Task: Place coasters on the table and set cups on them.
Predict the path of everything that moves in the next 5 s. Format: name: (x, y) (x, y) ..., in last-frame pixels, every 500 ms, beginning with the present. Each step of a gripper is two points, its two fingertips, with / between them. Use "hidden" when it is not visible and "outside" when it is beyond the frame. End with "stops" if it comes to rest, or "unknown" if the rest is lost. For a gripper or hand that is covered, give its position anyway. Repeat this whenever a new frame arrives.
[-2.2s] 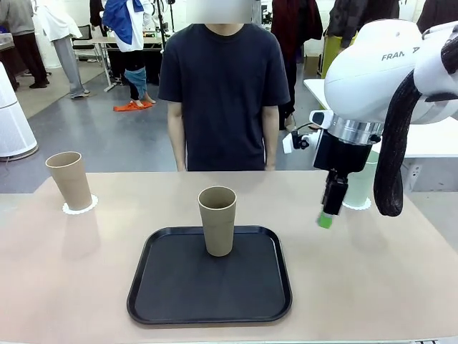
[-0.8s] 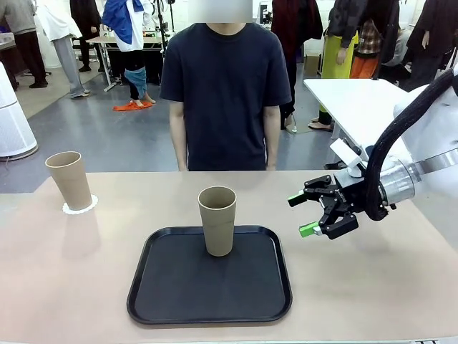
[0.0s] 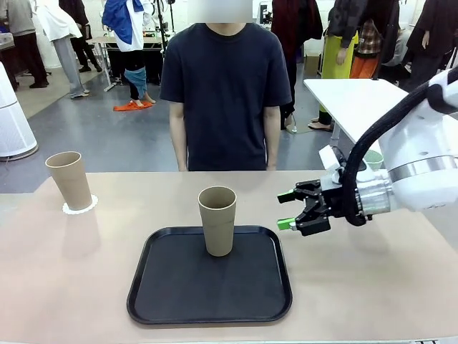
robot's right gripper: (278, 201)/(277, 225) (252, 220)/(253, 245) (251, 219)/(252, 244) (247, 230)/(249, 256) (241, 225)/(241, 250) (235, 219)/(235, 245) (235, 218)/(235, 245) (236, 215)/(235, 240) (232, 215)/(231, 239) (224, 216)/(223, 239) (214, 218)/(214, 241)

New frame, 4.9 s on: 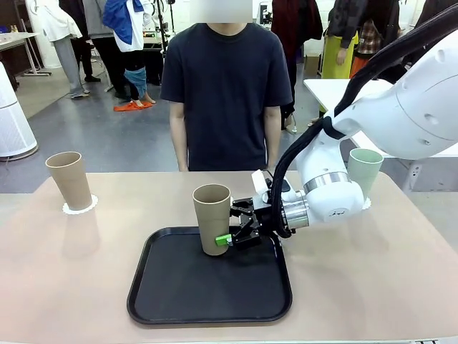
brown cup: (213, 219) (211, 220) (210, 221) (211, 221) (202, 161) (195, 125) (195, 122) (243, 125) (232, 138) (225, 144) (223, 149)
robot's right gripper: (216, 217)/(215, 241) (210, 220)/(210, 243) (199, 229)/(199, 240) (200, 228)/(200, 241) (193, 175)/(190, 195) (190, 131)/(182, 150) (189, 129)/(182, 148) (227, 134)/(234, 148) (215, 147)/(223, 160) (213, 151)/(219, 164) (212, 151)/(219, 164)

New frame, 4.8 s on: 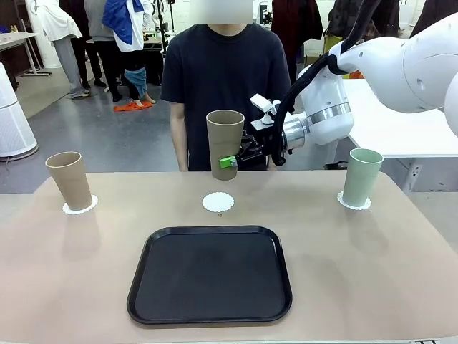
brown cup: (225, 144) (220, 156) (221, 161) (222, 167) (223, 172) (221, 174) (219, 176) (216, 178) stops
robot's right gripper: (212, 151)/(219, 164) (210, 161)/(214, 174) (205, 167)/(208, 180) (208, 172)/(212, 187) (213, 176)/(216, 190) (211, 177)/(214, 191) (207, 182)/(209, 195) (208, 182)/(210, 196) (208, 181)/(211, 196) (208, 183)/(212, 198) (210, 185)/(213, 199)

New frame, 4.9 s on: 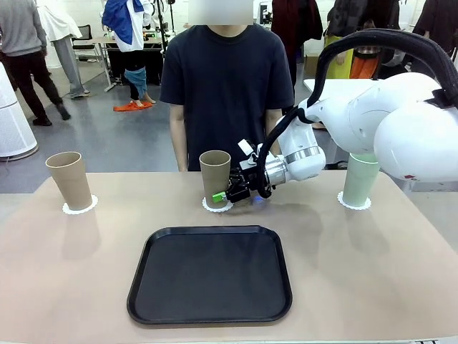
robot's right gripper: (210, 185)/(213, 199) (214, 183)/(216, 196) (219, 180)/(221, 194) (221, 181)/(224, 194) (229, 183)/(232, 193) (250, 157)/(249, 167) (262, 158)/(258, 168) (305, 152)/(288, 163) (347, 107)/(321, 128) (343, 155)/(323, 176) (345, 160)/(326, 180)

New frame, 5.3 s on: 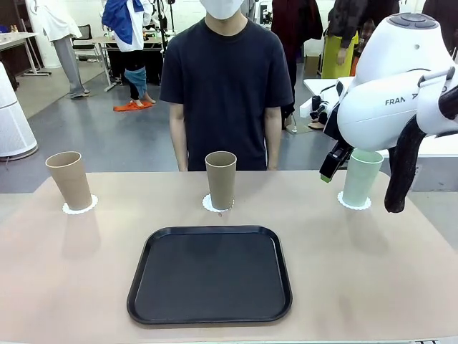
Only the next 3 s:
robot's right gripper: (344, 158)/(325, 179) (345, 159)/(326, 179) (350, 155)/(329, 173) (408, 155)/(393, 147) outside outside outside

